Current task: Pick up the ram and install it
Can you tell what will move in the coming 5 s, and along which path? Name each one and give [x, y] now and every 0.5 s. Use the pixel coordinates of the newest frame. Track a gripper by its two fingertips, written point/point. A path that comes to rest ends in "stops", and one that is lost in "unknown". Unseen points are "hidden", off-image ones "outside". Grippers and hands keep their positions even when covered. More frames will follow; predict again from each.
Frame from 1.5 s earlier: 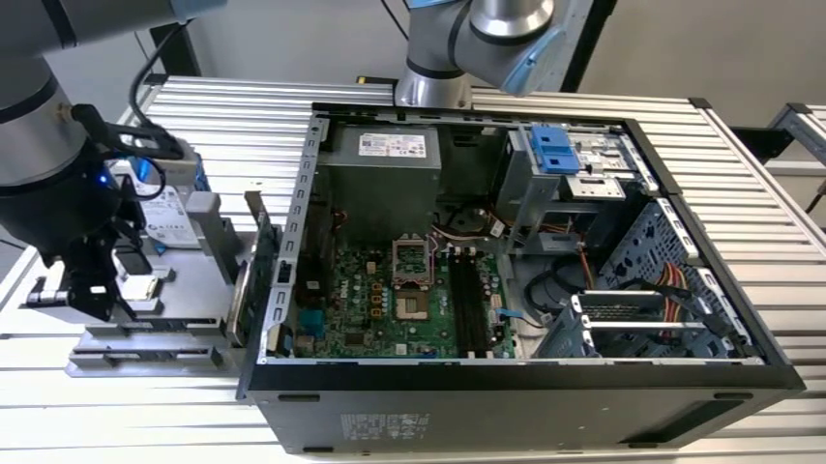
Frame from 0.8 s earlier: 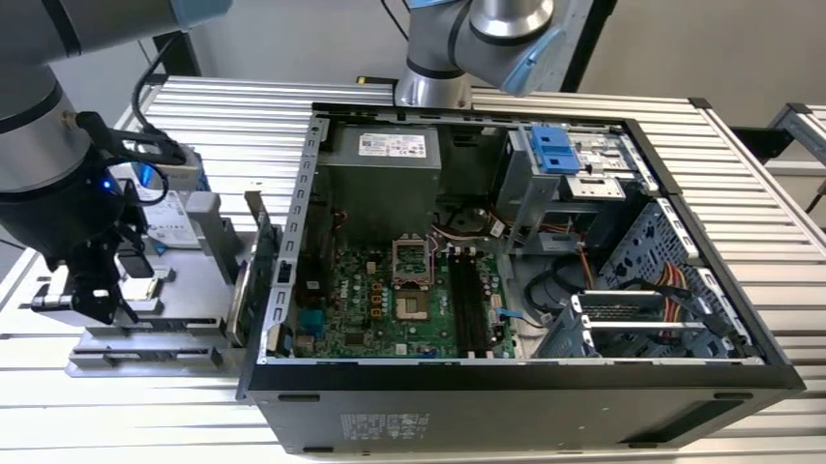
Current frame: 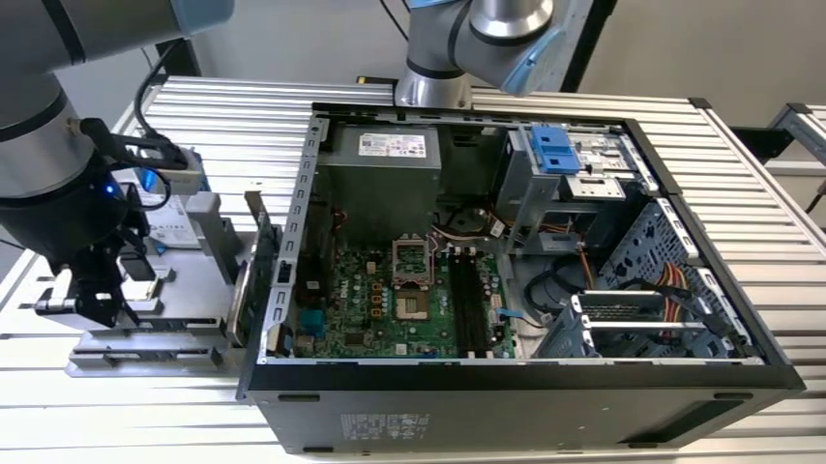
gripper: [145, 260]/[119, 334] [146, 261]/[120, 336] [146, 263]/[121, 337] [147, 264]/[122, 338] [148, 265]/[123, 339] [148, 265]/[124, 339] [148, 266]/[124, 340] [149, 267]/[124, 341] [149, 271]/[125, 346] [146, 281]/[121, 357] [146, 286]/[121, 364]

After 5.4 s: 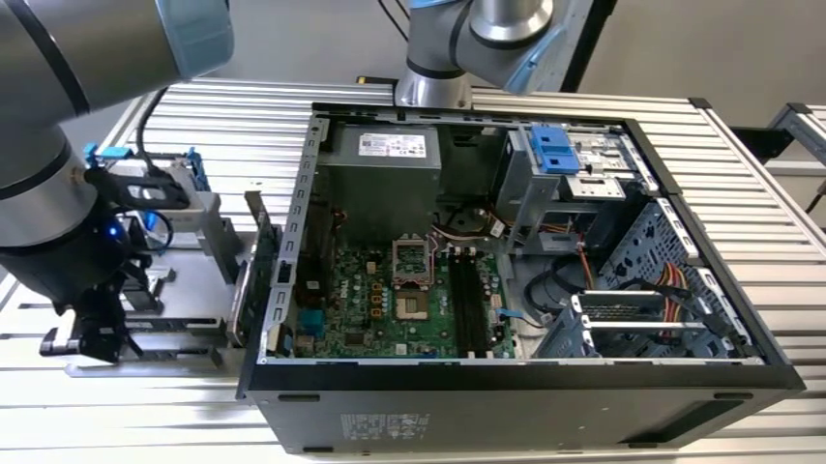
gripper: [147, 289]/[122, 367] [148, 293]/[123, 371] [148, 297]/[124, 375] [149, 302]/[124, 380] [147, 306]/[123, 383] [148, 309]/[124, 386] [150, 312]/[126, 388] [151, 314]/[129, 390] [152, 315]/[129, 391] [146, 356]/[146, 356] [146, 356]/[146, 356]

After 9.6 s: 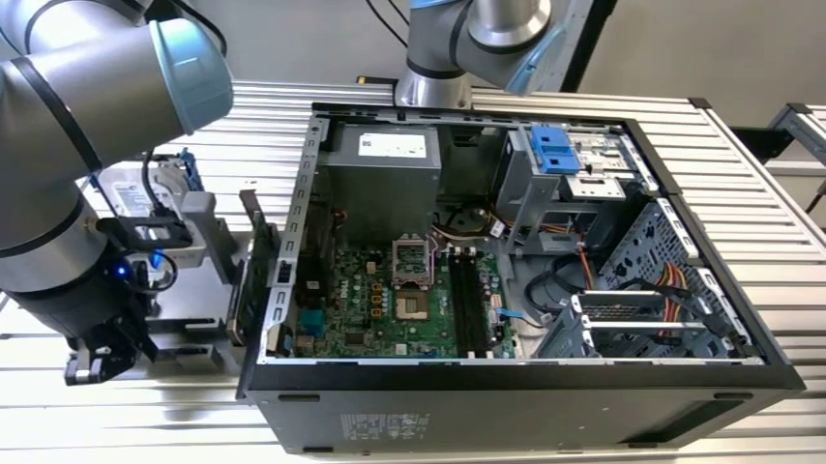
RAM stick: [139, 354] [138, 353] [137, 352] [137, 352] [135, 350] [134, 348] [132, 346] [130, 344] [128, 342] stops
gripper: [144, 356]/[144, 356] [143, 355]/[143, 355] [142, 354]/[142, 354] [141, 353]/[141, 353] [140, 352]/[140, 352] [138, 350]/[138, 350] [136, 347]/[136, 347] [133, 344]/[133, 344] [131, 342]/[131, 342] stops

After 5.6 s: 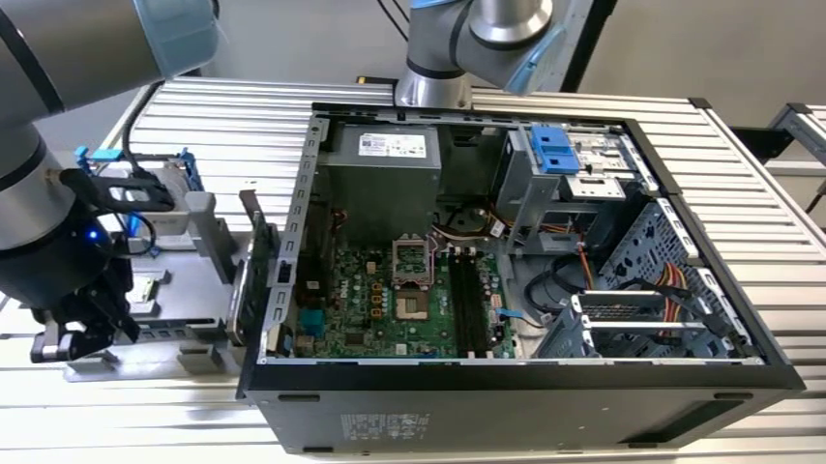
RAM stick: [124, 336] [122, 334] [121, 333] [120, 331] [118, 329] [116, 328] [115, 326] [113, 323] [111, 321] [109, 318] [107, 314]
gripper: [126, 337]/[126, 337] [125, 335]/[125, 335] [123, 333]/[123, 333] [122, 331]/[122, 331] [120, 330]/[120, 330] [118, 327]/[118, 327] [115, 325]/[115, 325] [113, 323]/[113, 323] [112, 320]/[112, 320] [108, 316]/[108, 316] [105, 313]/[105, 313]

